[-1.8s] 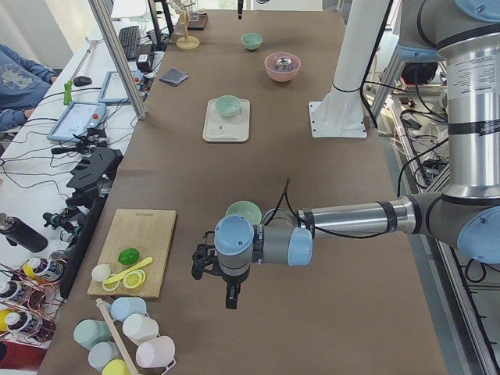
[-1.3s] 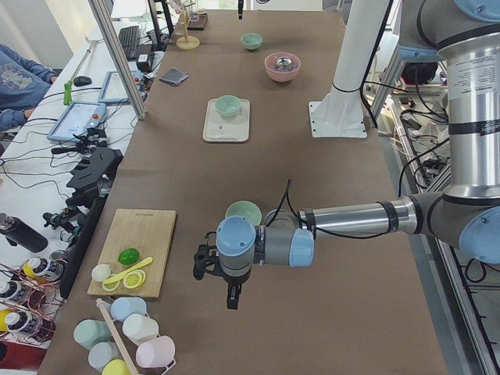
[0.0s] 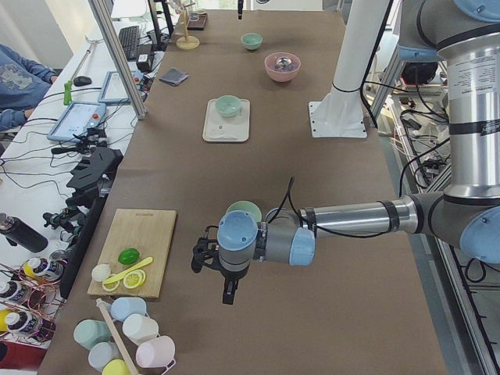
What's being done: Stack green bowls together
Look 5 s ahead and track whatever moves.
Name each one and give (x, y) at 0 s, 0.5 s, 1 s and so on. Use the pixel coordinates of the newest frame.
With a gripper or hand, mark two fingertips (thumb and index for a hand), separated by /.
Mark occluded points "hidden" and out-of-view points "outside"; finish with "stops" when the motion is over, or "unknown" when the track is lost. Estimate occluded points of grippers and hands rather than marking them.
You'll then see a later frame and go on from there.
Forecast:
light green bowl: (251, 41) (251, 41) (251, 41) (251, 41) (251, 41) (250, 43) (241, 46) (223, 51) (222, 64) (224, 78) (225, 90)
left gripper: (227, 304)/(229, 297) (228, 294)/(230, 288) (229, 285)/(230, 278) (231, 274)/(231, 268) (233, 264)/(233, 257) (236, 255)/(237, 248) (238, 246)/(239, 240) (236, 236)/(237, 231) (227, 210)/(228, 206) (220, 174)/(222, 172) (217, 138)/(219, 135)
right gripper: (240, 20)/(240, 17) (241, 23)/(241, 21) (242, 26)/(242, 24) (245, 31)/(245, 28) (251, 36)/(251, 33) (251, 39)/(251, 37) (241, 42)/(241, 39) (225, 46)/(225, 44) (225, 59)/(225, 57) (228, 73)/(228, 70) (229, 85)/(229, 82)

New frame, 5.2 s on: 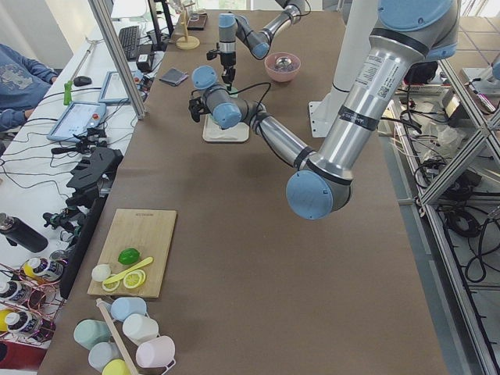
left gripper: (216, 125)/(218, 123) (226, 115)/(227, 113) (234, 107)/(234, 105) (236, 104)/(236, 102) (233, 105)/(233, 102) (231, 106)/(231, 102) (228, 107)/(228, 104) (223, 117)/(223, 113) (224, 156)/(224, 151) (229, 220)/(231, 215) (234, 279)/(237, 274)
right gripper: (230, 90)/(230, 87) (224, 70)/(224, 67) (219, 55)/(219, 52) (217, 52)/(217, 49) (217, 50)/(217, 47) (218, 48)/(218, 45) (218, 46)/(218, 43) (217, 43)/(217, 40) (222, 32)/(222, 29) (227, 21)/(227, 19) (229, 16)/(229, 14)
hand on the left: (32, 110)/(34, 112) (32, 110)/(34, 112) (32, 110)/(34, 112) (32, 110)/(34, 112) (32, 110)/(34, 112) (32, 110)/(34, 112) (32, 110)/(34, 112) (32, 110)/(34, 112) (31, 98)/(34, 100) outside outside

